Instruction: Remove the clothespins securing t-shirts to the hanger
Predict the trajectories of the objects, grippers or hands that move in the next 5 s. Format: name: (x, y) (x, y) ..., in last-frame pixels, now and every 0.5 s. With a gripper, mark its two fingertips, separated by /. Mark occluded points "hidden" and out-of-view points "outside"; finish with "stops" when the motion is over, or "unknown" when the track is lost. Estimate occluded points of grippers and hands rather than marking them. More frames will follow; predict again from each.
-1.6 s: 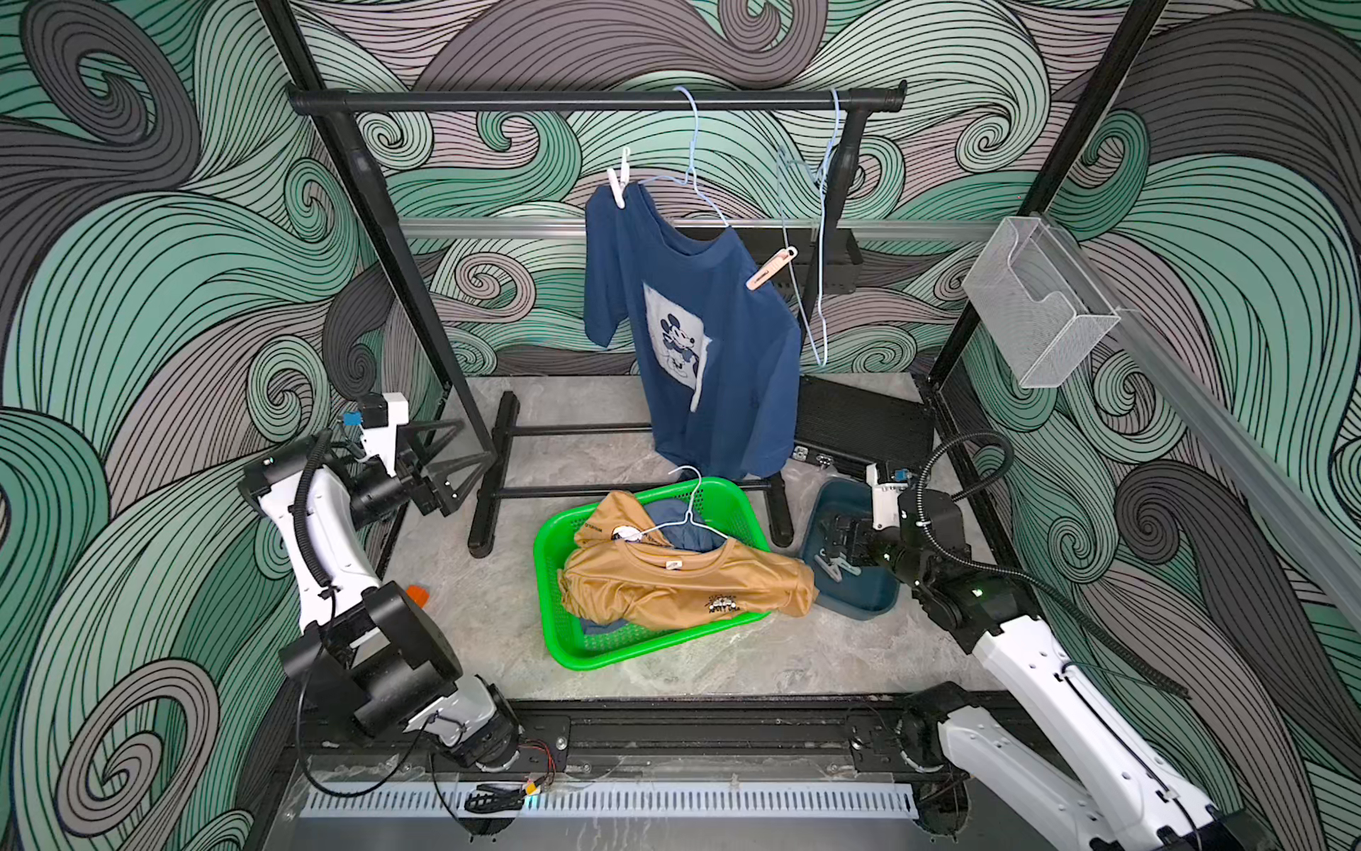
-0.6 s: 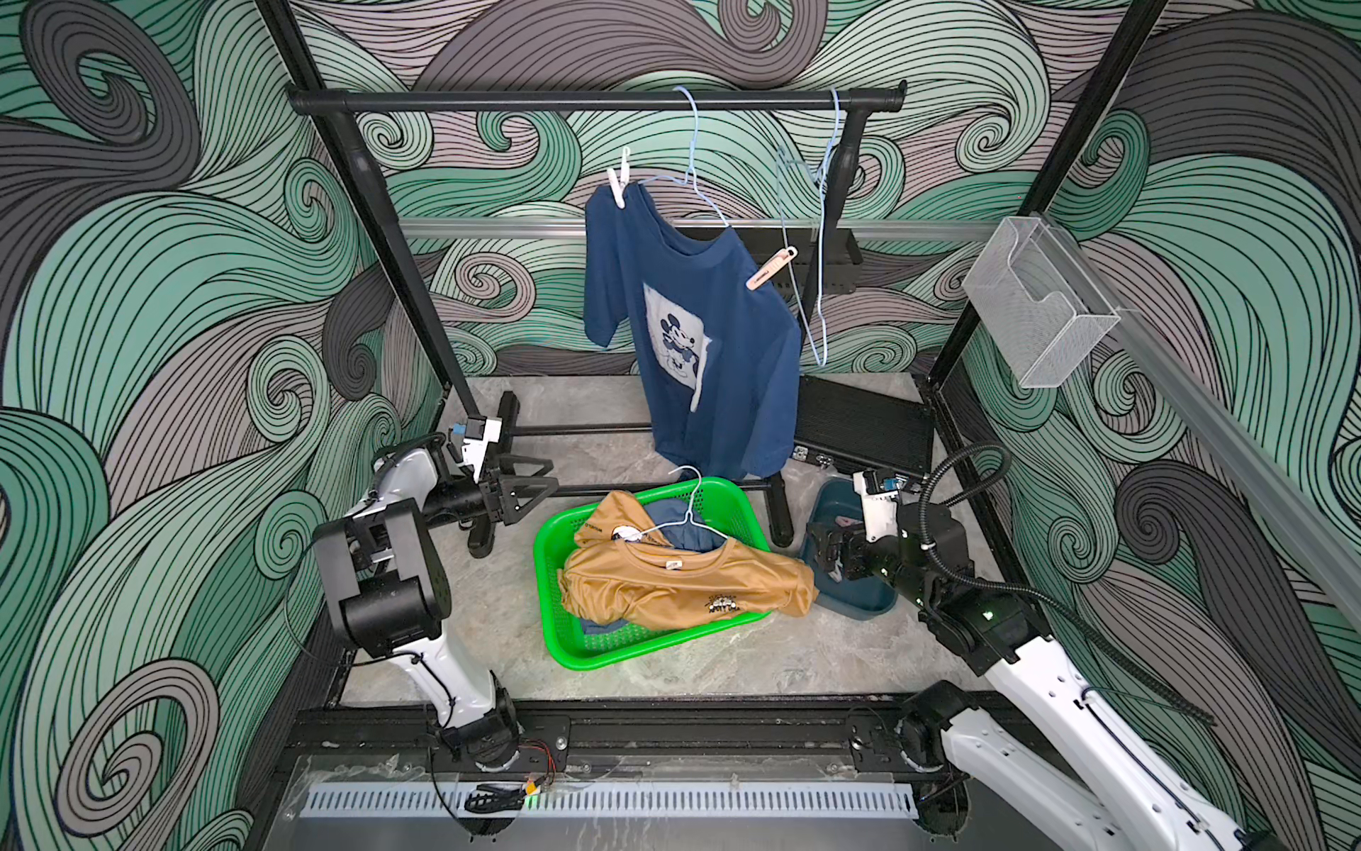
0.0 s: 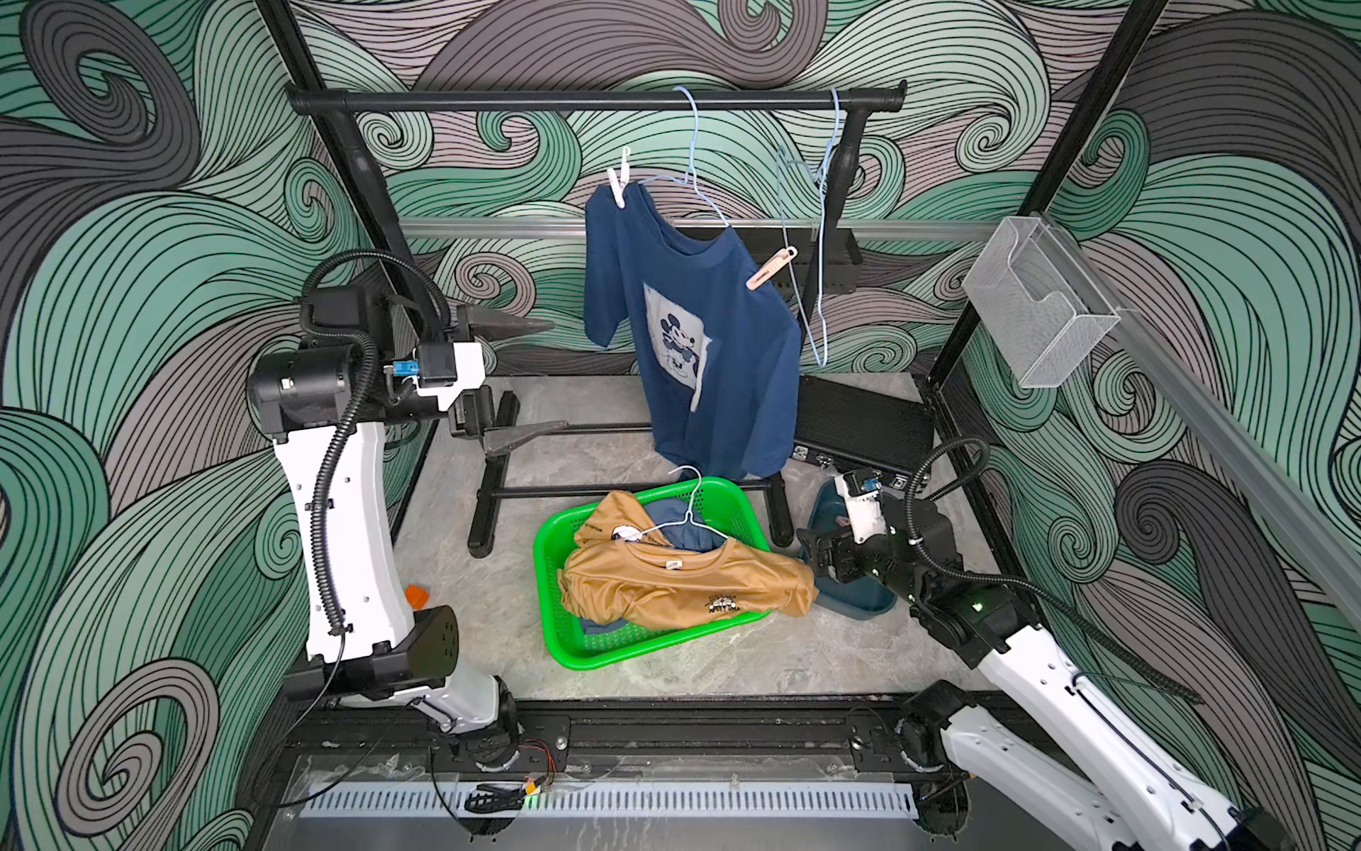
white wire hanger: (683, 534) (683, 534) (683, 534) (683, 534) (683, 534) (683, 534) (683, 534) (683, 534) (681, 532) (677, 525) (687, 481)
robot's left gripper: (550, 326)/(564, 419) (542, 344)/(559, 431) (508, 370)/(535, 449) (469, 339)/(503, 417) (466, 321)/(496, 404) (517, 363)/(538, 432) (502, 354)/(548, 413) (506, 369)/(561, 417) (517, 384)/(570, 430) (519, 405)/(572, 441) (536, 422)/(583, 455)
robot's right gripper: (799, 533)/(849, 515) (740, 565)/(773, 526) (703, 589)/(728, 545) (685, 566)/(707, 521) (688, 551)/(709, 512) (692, 546)/(708, 519) (698, 539)/(707, 524) (697, 535)/(705, 524) (700, 534)/(702, 532) (698, 532)/(698, 531) (722, 490)/(723, 488)

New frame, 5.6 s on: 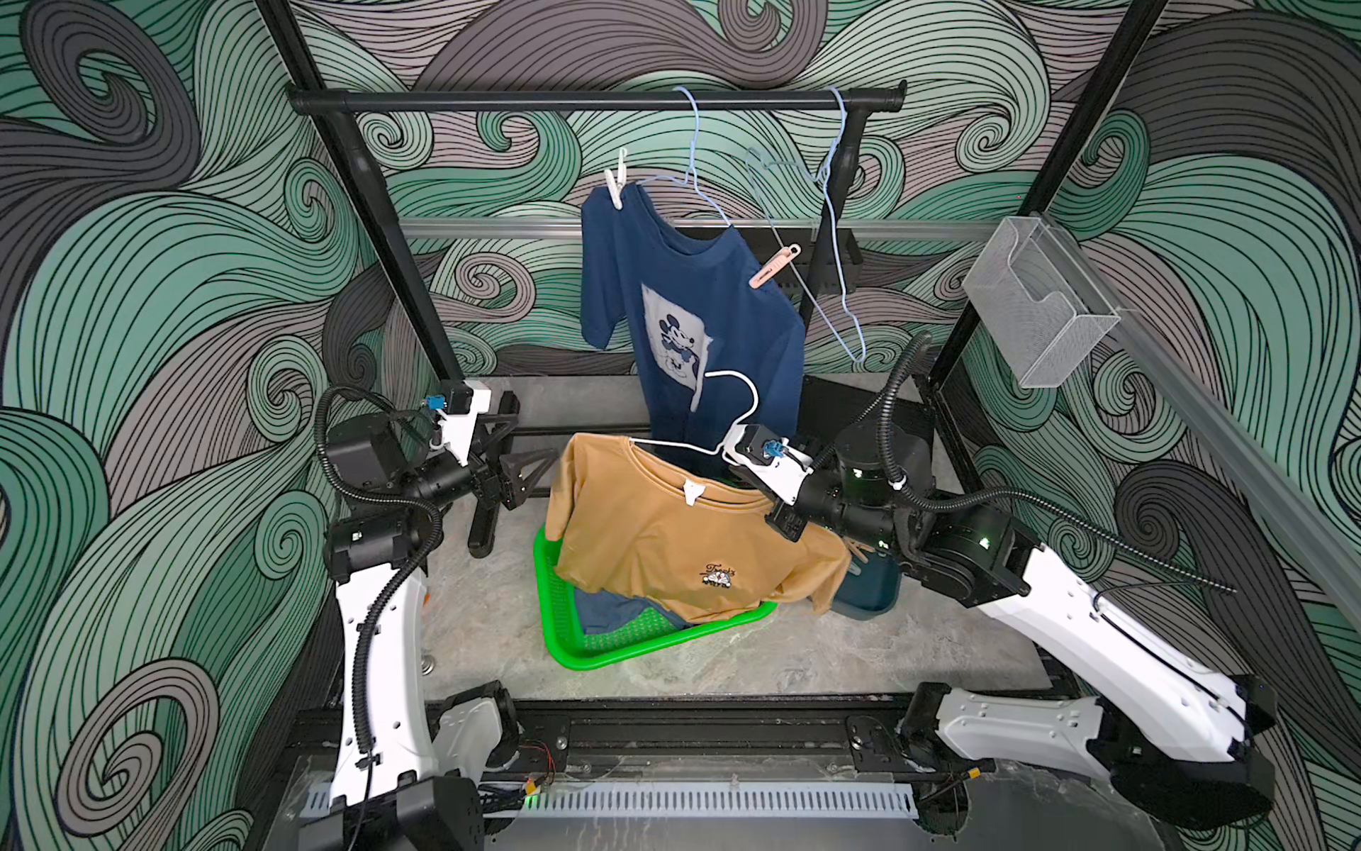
tan t-shirt: (685, 534) (687, 530) (690, 528) (700, 522) (692, 538) (674, 548) (636, 537) (618, 533) (642, 568) stops
white wire hanger: (693, 460) (695, 453) (706, 449) (744, 438) (723, 426) (701, 412) (701, 393) (725, 376) (729, 370) (775, 346) (825, 321)
robot's left gripper: (518, 420)/(555, 452) (551, 439)/(569, 461) (560, 444)/(561, 445) (547, 439)/(549, 440) (553, 442)/(555, 443) (572, 470)/(573, 471) (485, 378)/(488, 378) (552, 388)/(554, 388) (657, 488)/(658, 489) (651, 508)/(668, 518) (637, 497)/(672, 517)
robot's right gripper: (734, 466)/(735, 464) (731, 461)/(732, 459) (741, 453)/(742, 452) (795, 447)/(796, 445) (805, 439)/(806, 437) (712, 435)/(713, 433) (733, 405)/(734, 403) (759, 396)/(760, 395) (767, 385)/(768, 383) (788, 374)/(789, 373) (839, 359)/(841, 357)

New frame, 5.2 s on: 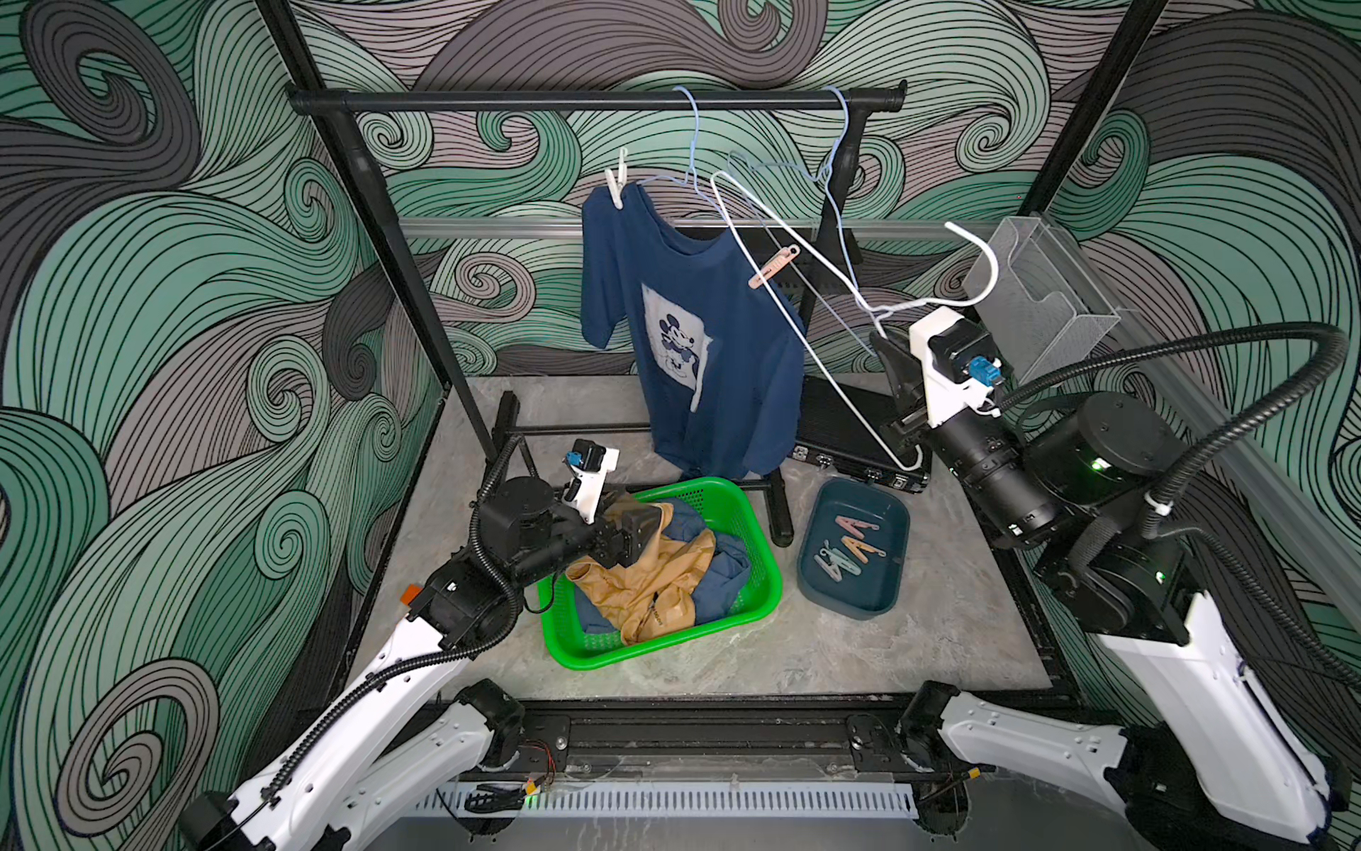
white wire hanger: (844, 311) (833, 289) (822, 266) (810, 243) (793, 225) (783, 216) (795, 232) (827, 270) (859, 308) (900, 352) (932, 407)
navy printed t-shirt: (695, 334) (695, 334) (695, 334) (695, 334) (686, 335) (675, 336) stops
robot's left gripper: (626, 490)/(664, 513) (621, 488)/(661, 510) (622, 488)/(662, 509) (620, 489)/(661, 510) (618, 489)/(659, 509) (619, 491)/(659, 510) (626, 489)/(665, 509) (645, 444)/(684, 467) (647, 473)/(694, 504) (620, 485)/(672, 522) (636, 398)/(693, 444)
robot's right gripper: (872, 335)/(874, 334) (928, 304)/(930, 303) (859, 262)/(861, 261) (821, 232)/(823, 231) (809, 212)/(811, 211) (787, 199)/(788, 198) (786, 209)/(788, 208) (847, 274)/(849, 273) (891, 323)/(894, 322) (886, 343)/(888, 342) (950, 416)/(952, 414)

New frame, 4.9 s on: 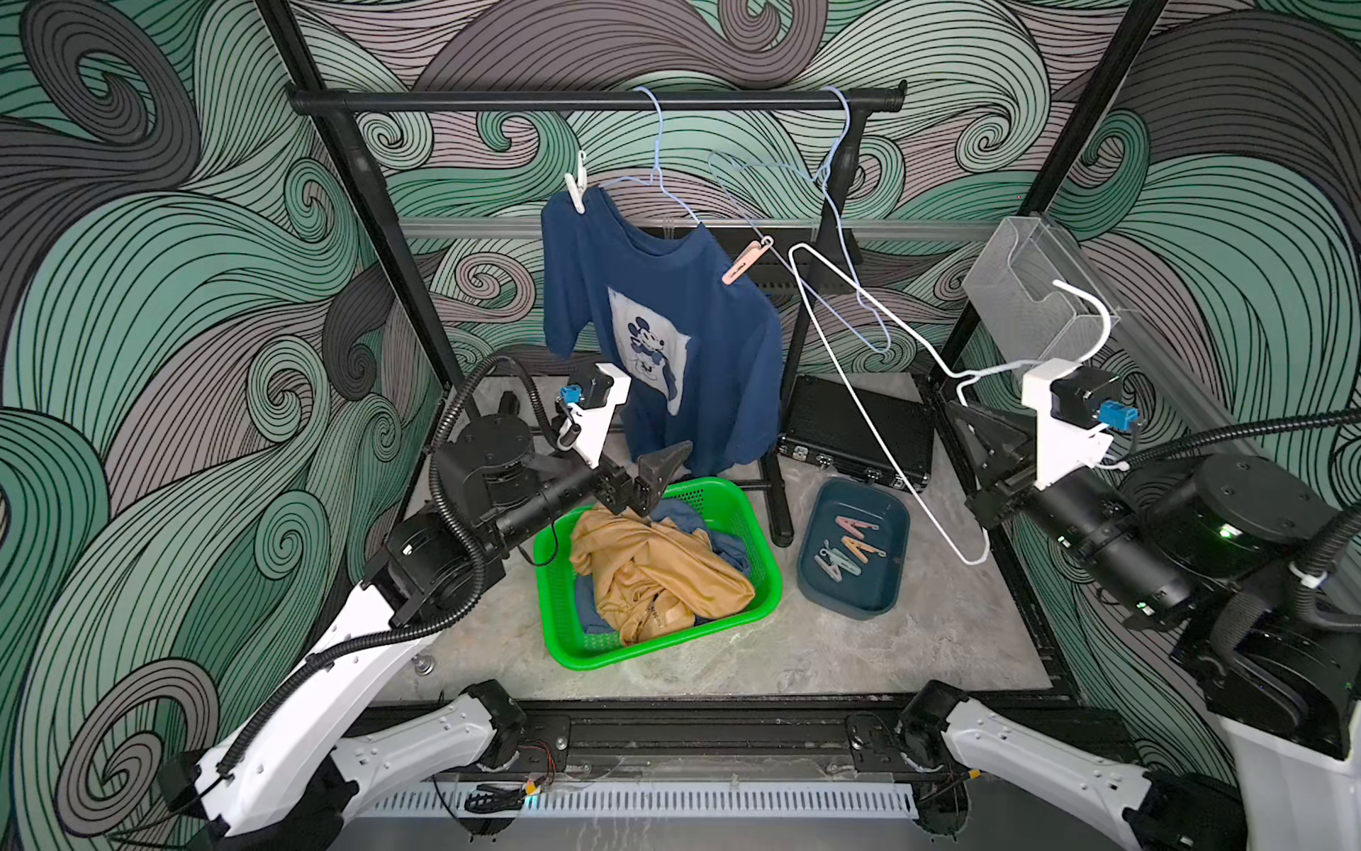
white wire hanger: (938, 389) (865, 462) (766, 479) (724, 455) (702, 451) (690, 440) (680, 433) (671, 429) (669, 425) (672, 422) (726, 412)
robot's left gripper: (628, 401)/(686, 445) (680, 383)/(730, 427) (703, 426)/(748, 462) (708, 422)/(745, 449) (721, 414)/(745, 434) (726, 416)/(734, 421) (718, 409)/(719, 410) (704, 397)/(705, 397) (697, 392)/(698, 393) (693, 390)/(696, 391) (677, 408)/(695, 408)
robot's right gripper: (944, 403)/(946, 402) (885, 476)/(886, 474) (782, 476)/(783, 475) (743, 452)/(744, 451) (729, 455)/(730, 454) (719, 451)/(721, 450) (718, 480)/(736, 461) (738, 497)/(763, 467) (734, 494)/(742, 481) (735, 491)/(735, 490) (777, 474)/(778, 473)

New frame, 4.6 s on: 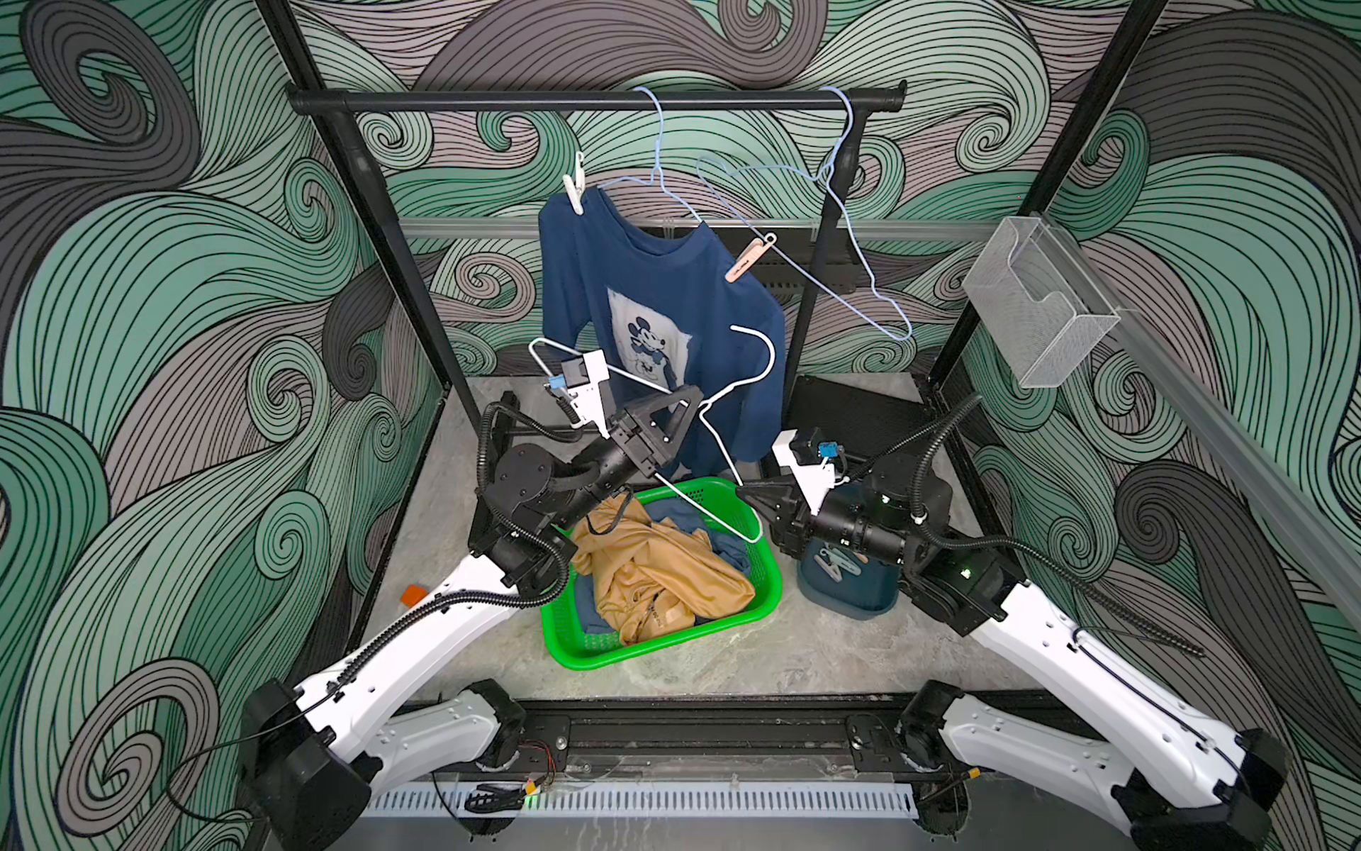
white wire hanger: (672, 421) (739, 410) (835, 371) (869, 338) (844, 300) (805, 251) (766, 202) (769, 211) (781, 239) (787, 235) (808, 239)
bare light blue wire hanger: (819, 221) (819, 221) (819, 221) (819, 221) (810, 213) (795, 200) (780, 187) (782, 189) (787, 196) stops
robot's left gripper: (690, 389)/(698, 392) (674, 410)/(693, 412) (638, 433)/(662, 439) (644, 439)/(673, 444) (643, 438)/(673, 443) (636, 441)/(669, 445) stops
robot's right gripper: (738, 489)/(738, 488) (785, 478)/(786, 477) (865, 475)/(867, 474) (920, 446)/(922, 445) (883, 375)/(884, 375) (827, 297)/(828, 296) (797, 267)/(798, 266) (802, 280)/(803, 279) (816, 303)/(818, 302) (825, 294)/(827, 294) (848, 304)/(850, 303)

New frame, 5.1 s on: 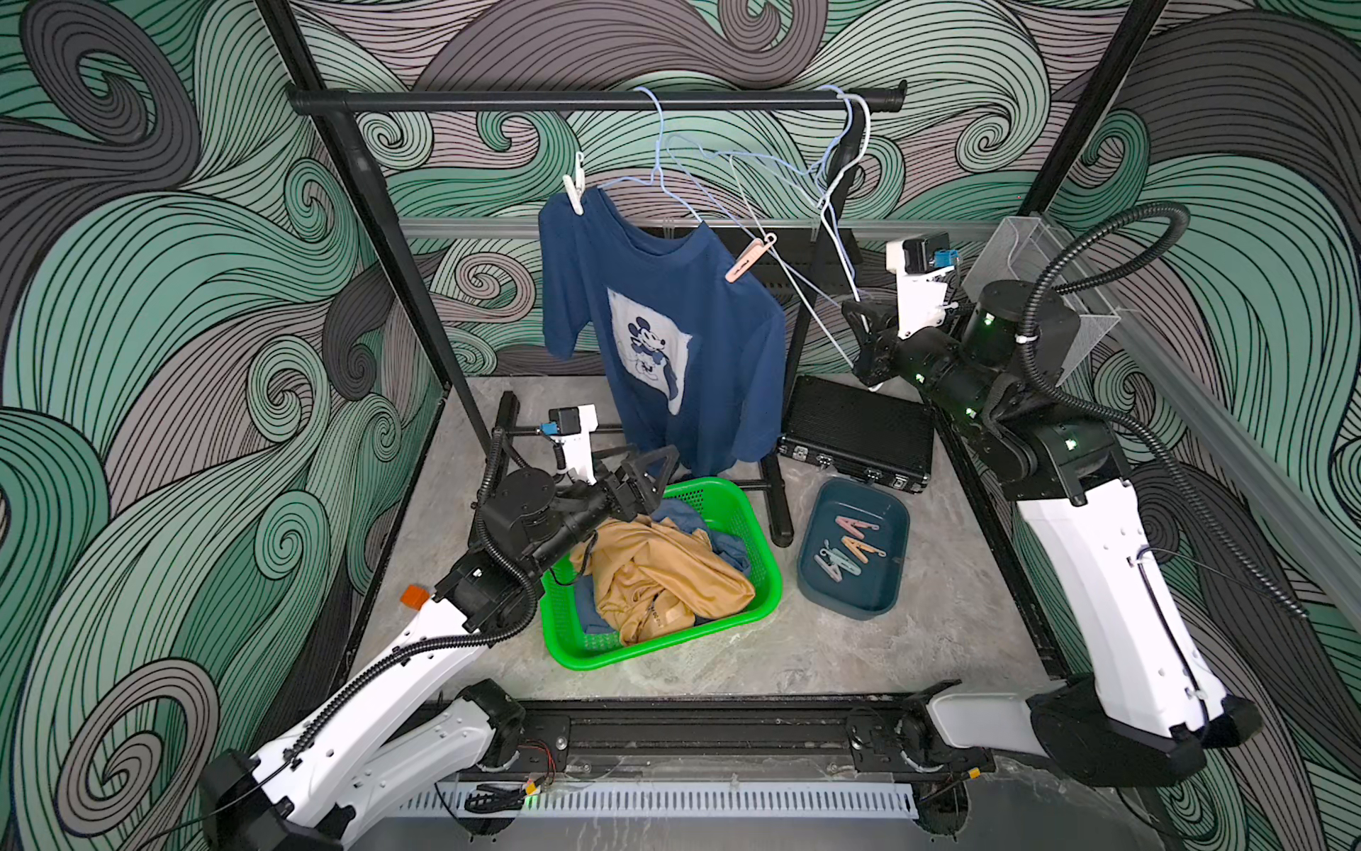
white wire hanger: (812, 240) (827, 270) (812, 234) (791, 198) (790, 213) (788, 226) stops
bare light blue wire hanger: (791, 206) (821, 226) stops
robot's right gripper: (847, 305)/(849, 305) (864, 332)/(866, 332) (845, 297)/(847, 296) (811, 256)/(813, 256) (793, 281)/(804, 278) (794, 315)/(836, 299) (795, 336)/(836, 312) (731, 320)/(759, 295) (734, 294)/(767, 272) (743, 296)/(781, 270) (754, 300)/(777, 284)

